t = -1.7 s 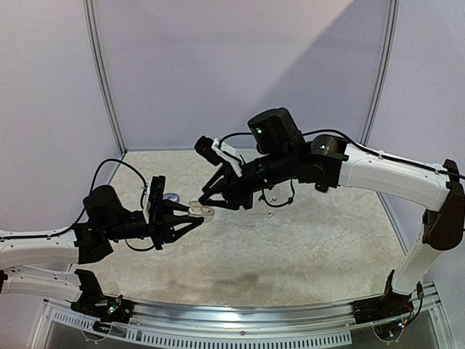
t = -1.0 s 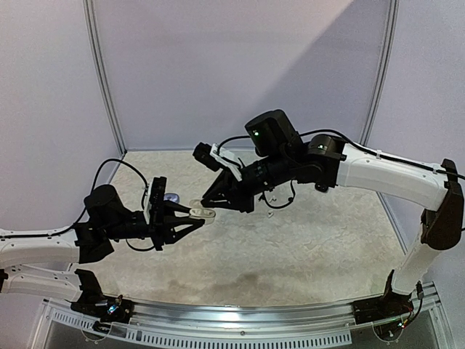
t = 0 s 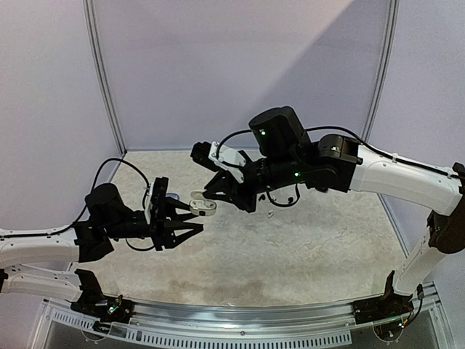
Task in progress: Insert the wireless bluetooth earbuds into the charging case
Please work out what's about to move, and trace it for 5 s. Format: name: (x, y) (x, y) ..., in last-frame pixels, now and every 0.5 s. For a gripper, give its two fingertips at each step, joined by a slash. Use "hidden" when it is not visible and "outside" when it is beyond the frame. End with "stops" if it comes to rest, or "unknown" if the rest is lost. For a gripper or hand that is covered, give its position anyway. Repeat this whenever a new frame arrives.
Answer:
robot's left gripper: (202, 212)/(202, 228) (203, 214)/(203, 221) (205, 213)/(205, 219) (206, 214)/(206, 222) (206, 214)/(207, 221) (202, 215)/(204, 221) (200, 213)/(202, 220) stops
robot's right gripper: (204, 197)/(204, 192) (202, 199)/(203, 195) (202, 200)/(203, 195) (202, 200)/(204, 189) (202, 203)/(205, 187) (242, 154)/(259, 152) (265, 201)/(283, 199) (269, 209)/(281, 207) (270, 210)/(275, 210) (265, 218)/(272, 215) (271, 226)/(279, 222)

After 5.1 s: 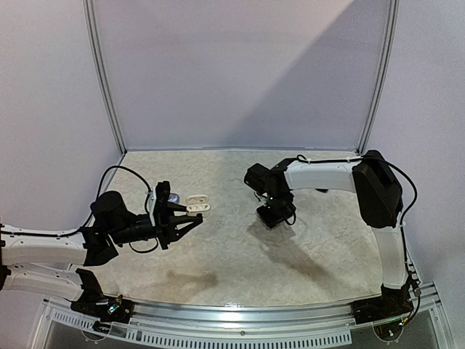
white charging case: (198, 206) (198, 206) (198, 206) (195, 201) (192, 195) (190, 192) stops
white earbud: hidden (269, 217) (270, 217) (252, 198) (227, 171) (207, 167) (192, 181) stops
robot's left gripper: (199, 211)/(201, 218) (199, 212)/(201, 218) (199, 212)/(201, 218) (199, 212)/(201, 218) (196, 203)/(198, 209) (191, 193)/(195, 200) stops
robot's right gripper: (269, 227)/(279, 222) (261, 210)/(274, 206) (265, 217)/(273, 214) (267, 216)/(271, 215) (235, 175)/(240, 172) (198, 170)/(201, 164) (189, 188)/(191, 181) (190, 190)/(191, 184) (193, 188)/(194, 181) stops

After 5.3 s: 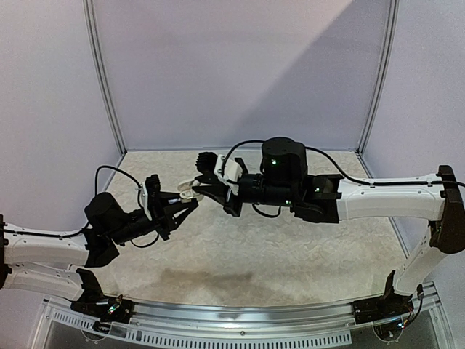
white earbud: (195, 183) (197, 180) (196, 180) (196, 180) (198, 181) (221, 226) (248, 261) (265, 266) (265, 266) hidden hidden
robot's right gripper: (194, 188)/(196, 181) (195, 186)/(197, 179) (194, 186)/(197, 178) (194, 186)/(197, 178) (194, 187)/(197, 178) (193, 187)/(196, 179) (201, 173)/(209, 159) (245, 192)/(258, 186) (258, 257)/(260, 239) (266, 276)/(260, 262) (263, 270)/(262, 265)

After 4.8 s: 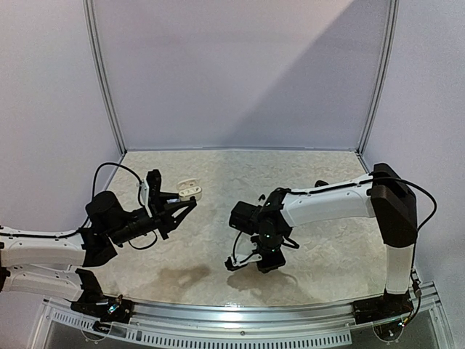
white charging case: (189, 190) (189, 190) (184, 182) (178, 174) stops
white earbud: hidden hidden hidden hidden (179, 162) (178, 165) (180, 162) (180, 165) (181, 169) stops
robot's left gripper: (191, 196)/(195, 202) (191, 196)/(194, 202) (187, 187)/(191, 193) (179, 178)/(184, 184) stops
robot's right gripper: (265, 272)/(262, 264) (260, 266)/(259, 262) (231, 179)/(235, 175) (184, 153)/(188, 148) (176, 167)/(179, 161) (175, 170)/(178, 164) (177, 166)/(180, 161) (178, 170)/(181, 163) (177, 174)/(180, 166) (172, 167)/(181, 150) (252, 96)/(270, 98)

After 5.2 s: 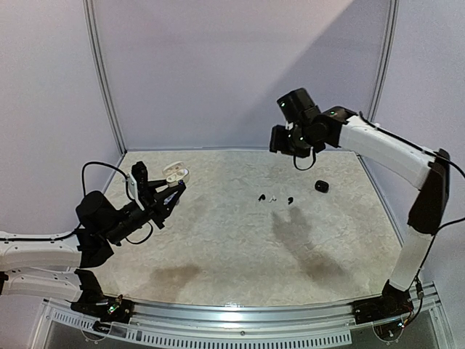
white earbud: (272, 198) (272, 198) (272, 198) hidden hidden hidden hidden (256, 242) stops
robot's right gripper: (270, 144)/(287, 148) (264, 182)/(280, 183) (270, 194)/(278, 194) (269, 201)/(274, 200) (259, 223)/(264, 221) (253, 246)/(262, 239) (245, 239)/(257, 231) (245, 225)/(262, 221) (249, 238)/(261, 235) (251, 241)/(260, 239) (252, 240)/(261, 239)

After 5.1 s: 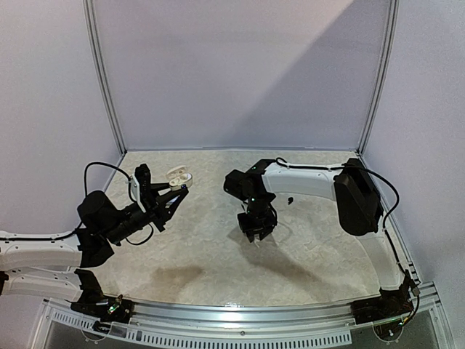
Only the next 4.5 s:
white charging case: (179, 177) (179, 177) (179, 177) (175, 173) (173, 172) stops
white earbud: (256, 242) (259, 242) (258, 240) (216, 132) (193, 143) (170, 157) (169, 162) (168, 168) (168, 170) (169, 171)
robot's left gripper: (182, 183)/(186, 189) (182, 183)/(186, 189) (182, 183)/(186, 189) (176, 177)/(182, 183) (174, 174)/(179, 179) stops
robot's right gripper: (252, 241)/(261, 239) (256, 241)/(262, 240) (255, 238)/(260, 236) (209, 132)/(214, 132) (160, 150)/(164, 148) (163, 156)/(167, 154) (160, 164)/(165, 162) (162, 167)/(166, 165) (164, 169)/(169, 167) (164, 170)/(170, 167)

